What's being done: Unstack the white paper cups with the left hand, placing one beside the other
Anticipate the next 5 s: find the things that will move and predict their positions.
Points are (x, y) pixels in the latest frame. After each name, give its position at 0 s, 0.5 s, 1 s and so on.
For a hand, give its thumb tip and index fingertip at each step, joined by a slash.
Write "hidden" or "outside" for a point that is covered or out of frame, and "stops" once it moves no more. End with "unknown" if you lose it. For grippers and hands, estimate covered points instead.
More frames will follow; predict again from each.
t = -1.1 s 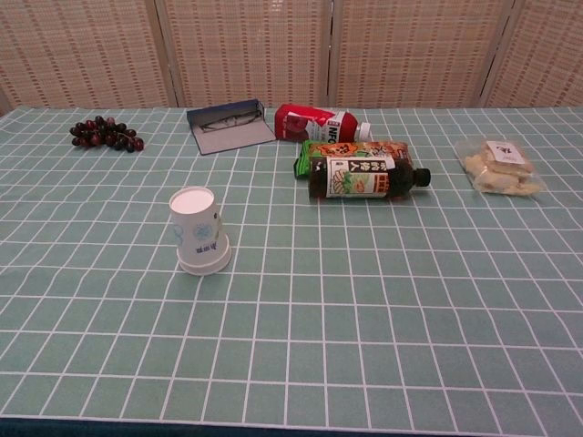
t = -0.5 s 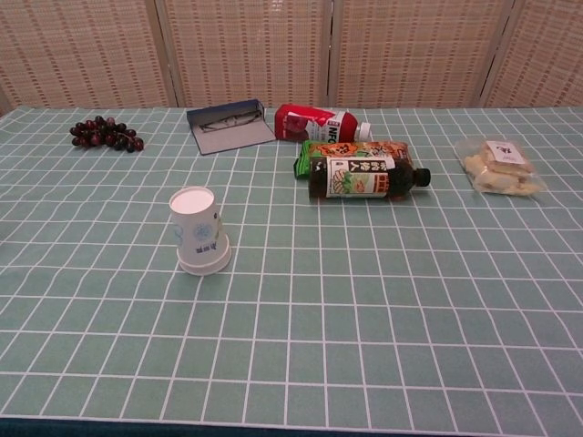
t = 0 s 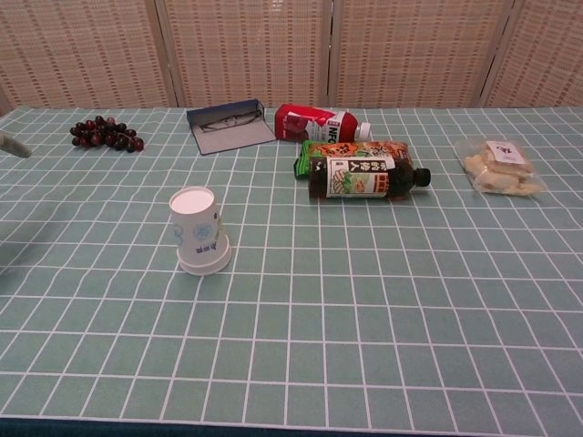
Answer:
white paper cup with blue print: (200, 228) (200, 228) (200, 228) (200, 228) (200, 228) (200, 228) (200, 228) (200, 228) (199, 229) (201, 227) (198, 211)
left robot hand: (0, 202)/(29, 154) (47, 202)/(99, 153) (97, 211)/(150, 165) (128, 216)/(179, 172) (141, 216)/(192, 172) (156, 227)/(205, 182) (166, 227)/(213, 186) (168, 223)/(210, 188) (172, 221)/(208, 191) (177, 218)/(209, 189) (174, 200)/(207, 171)

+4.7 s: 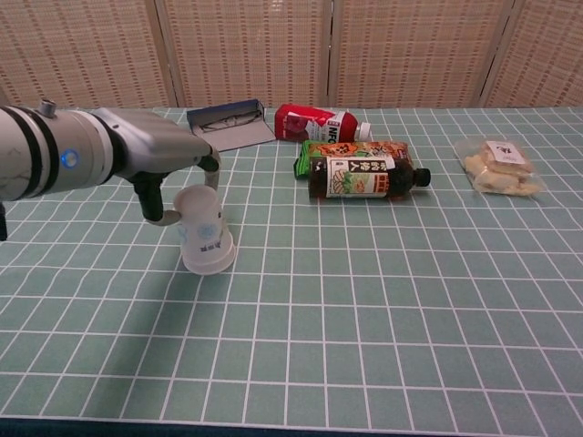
white paper cup with blue print: (203, 226) (195, 200) (193, 176) (173, 160) (143, 153) (108, 164) (93, 187) (96, 213) (105, 227) (112, 232) (112, 232)
left robot hand: (179, 216)/(211, 188) (171, 190)/(204, 161) (169, 165)/(202, 135) (146, 148)/(182, 117) (114, 141)/(151, 109) (75, 155)/(111, 122) (60, 179)/(94, 148) (64, 207)/(96, 176) (73, 223)/(107, 189) (79, 226)/(118, 187) (46, 187)/(83, 145)

